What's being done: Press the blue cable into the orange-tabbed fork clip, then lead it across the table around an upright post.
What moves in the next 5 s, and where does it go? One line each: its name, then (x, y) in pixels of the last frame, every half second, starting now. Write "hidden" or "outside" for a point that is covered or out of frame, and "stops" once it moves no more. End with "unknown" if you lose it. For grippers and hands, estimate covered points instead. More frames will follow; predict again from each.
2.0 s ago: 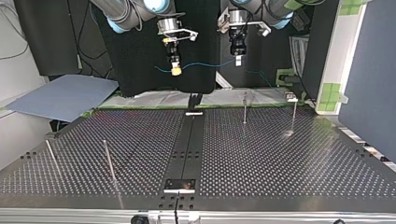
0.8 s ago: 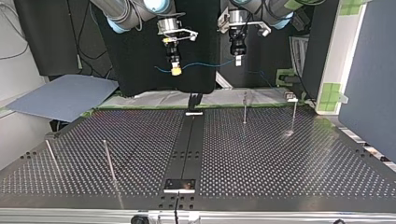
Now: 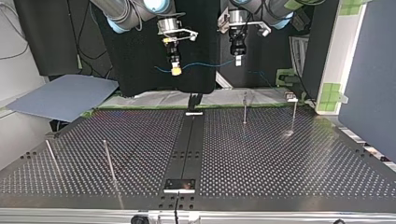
robot's left gripper: (238, 65) (238, 65) (238, 65) (238, 65) (238, 65) (239, 63) (239, 62) (239, 62) (239, 62) (227, 64) (235, 62)
robot's right gripper: (177, 71) (177, 71) (177, 71) (177, 71) (177, 71) (179, 69) (185, 62) (185, 62) (185, 62) (189, 66) (186, 69)

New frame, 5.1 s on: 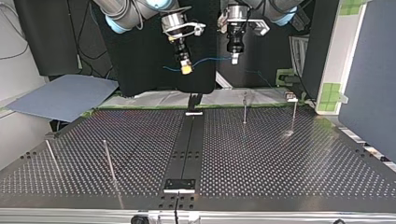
blue cable: (225, 59) (228, 59) (230, 67) (232, 68) (232, 72) (231, 76) (231, 80) (231, 84) (231, 87) (231, 88) (231, 90)
robot's left gripper: (235, 63) (236, 64) (244, 71) (250, 73) (250, 71) (250, 75) (250, 81) (253, 84) (254, 87) (253, 90) (256, 93)
robot's right gripper: (188, 69) (192, 68) (194, 70) (198, 71) (197, 75) (196, 80) (195, 85) (197, 88) (196, 89) stops

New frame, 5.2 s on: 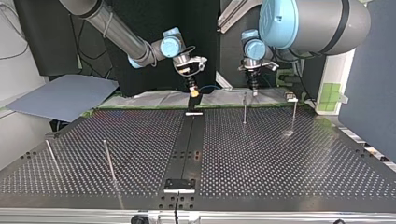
blue cable: (231, 91) (230, 94) (229, 98) (227, 101) (226, 101) stops
robot's left gripper: (255, 95) (256, 101) (259, 105) (260, 110) (259, 111) (259, 110) (262, 108) (261, 102) (257, 91) (253, 85) (253, 89)
robot's right gripper: (196, 92) (193, 94) (186, 101) (180, 107) (178, 109) (178, 108) stops

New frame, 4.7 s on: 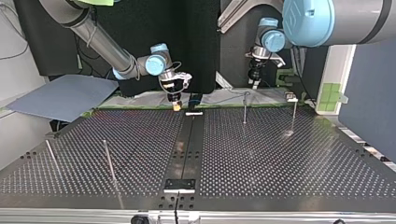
robot's left gripper: (253, 85) (251, 90) (246, 89) (248, 89) (248, 88) (247, 87) (240, 88) (229, 92) (231, 93) (235, 97) (234, 103)

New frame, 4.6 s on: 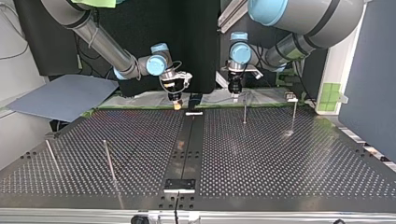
blue cable: (224, 100) (224, 100) (224, 101) (224, 101) (224, 103) (222, 108) (220, 112) (214, 118) (207, 128) (202, 141) (195, 149)
robot's left gripper: (234, 99) (234, 103) (236, 104) (237, 103) (235, 107) (229, 112) (228, 114) (223, 122) (218, 131) (214, 145) (203, 155)
robot's right gripper: (179, 105) (179, 105) (179, 105) (179, 105) (179, 108) (178, 114) (175, 120) (166, 130) (152, 144) (143, 149) (129, 152)

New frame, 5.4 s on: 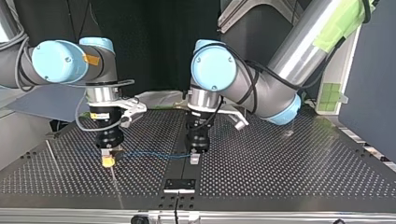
blue cable: (187, 155) (177, 161) (168, 164) (161, 158) (156, 155) (154, 154) (158, 150) (162, 145) stops
robot's left gripper: (195, 163) (179, 169) (163, 177) (146, 174) (136, 171) (131, 172) (136, 167) (142, 160) (143, 158) stops
robot's right gripper: (112, 158) (93, 159) (75, 162) (60, 162) (55, 162) (44, 163) (51, 161) (64, 154) (79, 140) (97, 124) (98, 122)

